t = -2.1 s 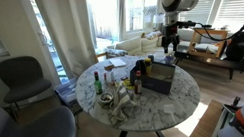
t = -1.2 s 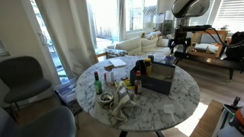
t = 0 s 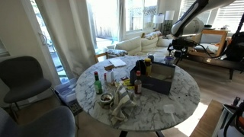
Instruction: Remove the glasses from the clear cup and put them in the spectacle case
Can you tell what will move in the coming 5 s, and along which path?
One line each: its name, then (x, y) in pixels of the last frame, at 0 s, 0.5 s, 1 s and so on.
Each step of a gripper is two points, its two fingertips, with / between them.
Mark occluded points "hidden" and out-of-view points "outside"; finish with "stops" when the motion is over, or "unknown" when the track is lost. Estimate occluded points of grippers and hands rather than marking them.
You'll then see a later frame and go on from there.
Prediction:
gripper: (181, 56)/(170, 55) (181, 58)/(171, 56) (171, 53)/(164, 50) (168, 52)/(162, 48) (165, 52)/(159, 48) (163, 55)/(161, 53) (163, 58)/(161, 56) (163, 58)/(161, 56) (161, 59)/(159, 58) (157, 53)/(157, 53) (154, 50)/(152, 48)

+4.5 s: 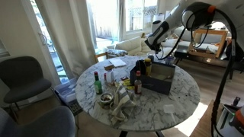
gripper: (157, 54)/(157, 54) (154, 50)/(152, 48) (162, 52)/(156, 49) (165, 52)/(157, 50) (164, 57)/(158, 55) (163, 58)/(158, 56) (162, 58)/(157, 56) (160, 58)/(158, 57) (159, 58)/(158, 58) (153, 56)/(153, 56) (155, 57)/(154, 56)

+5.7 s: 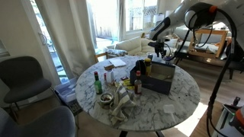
dark-lensed glasses: (152, 57) (151, 57) (151, 57) (151, 57) (151, 52) (146, 43) (141, 35) (152, 22) (154, 23) (153, 34) (154, 47)
gripper: (163, 59)/(159, 57) (160, 59)/(157, 57) (159, 60)/(157, 59) (159, 59)/(158, 59) (155, 49)/(155, 49) (150, 38)/(149, 38) (142, 30)/(141, 30) (155, 16)/(154, 15) (157, 16)/(155, 16) (156, 23)/(154, 23) (158, 41)/(157, 41)

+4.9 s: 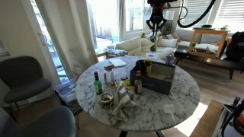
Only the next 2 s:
dark-lensed glasses: (153, 44) (155, 57) (147, 66) (143, 68) (143, 68)
gripper: (156, 36)/(155, 36) (160, 53)/(159, 53) (150, 61)/(148, 61) (146, 64)/(142, 62) (137, 49)/(128, 43)

